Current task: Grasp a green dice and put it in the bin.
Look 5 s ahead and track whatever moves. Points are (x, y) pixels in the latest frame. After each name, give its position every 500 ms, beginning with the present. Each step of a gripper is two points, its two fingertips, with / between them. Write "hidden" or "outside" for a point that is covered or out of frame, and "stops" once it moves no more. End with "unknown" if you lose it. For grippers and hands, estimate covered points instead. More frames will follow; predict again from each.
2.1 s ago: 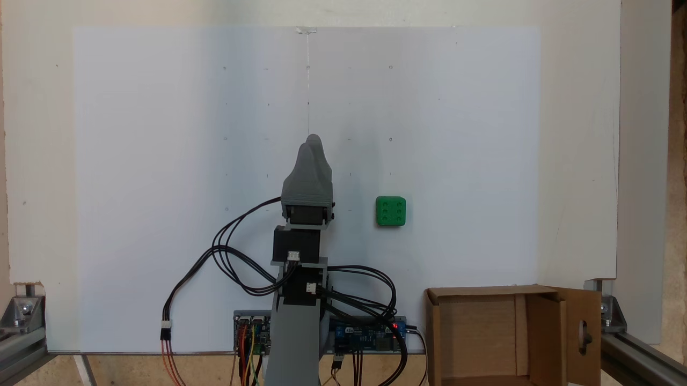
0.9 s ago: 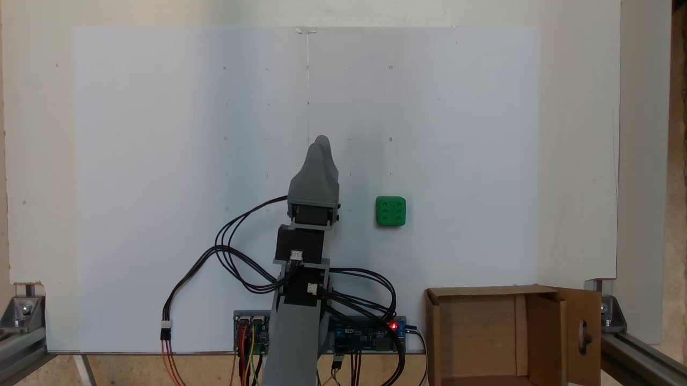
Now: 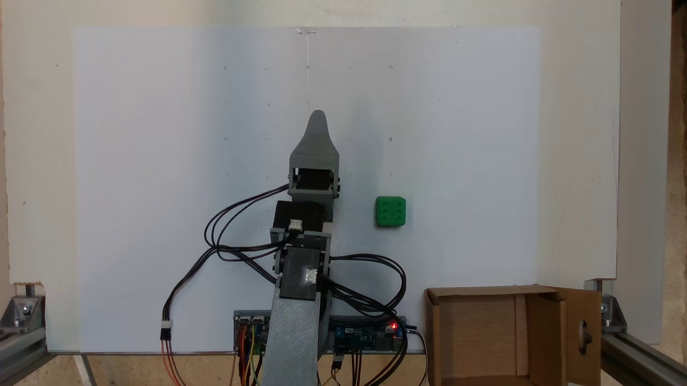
grey robot gripper: (319, 110)/(318, 116) (337, 136)/(335, 143) (368, 165)/(364, 175) (386, 174)/(380, 189) (397, 182)/(388, 201) (409, 190)/(397, 214) (408, 190)/(394, 220) (399, 186)/(385, 222) (395, 189)/(381, 226) stops

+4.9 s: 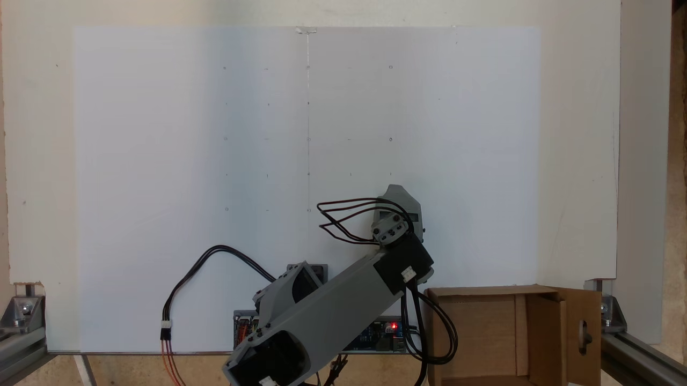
green dice: hidden hidden hidden hidden hidden hidden hidden hidden hidden (508, 303) (497, 345)
grey robot gripper: (395, 187)/(383, 227) (393, 187)/(384, 226) (390, 184)/(383, 225) (390, 182)/(382, 224) (395, 182)/(383, 223) (395, 189)/(384, 223) (394, 196)/(385, 224) (415, 216)/(403, 238) (467, 259)/(447, 274) (518, 301)/(491, 310) (513, 348)/(482, 344)

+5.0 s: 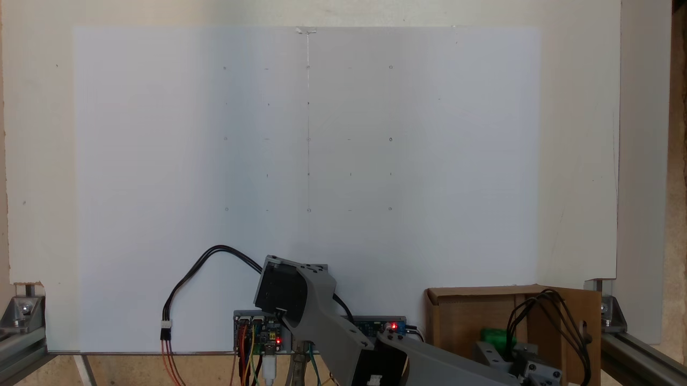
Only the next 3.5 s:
green dice: (497, 345) (499, 359) (484, 363) stops
grey robot gripper: (513, 348)/(482, 344) (526, 366)/(484, 361) (604, 160)/(593, 172) (353, 53)/(351, 63) (310, 114)/(310, 120) (315, 122)/(315, 127) (313, 136)/(317, 135) (304, 144)/(313, 135)

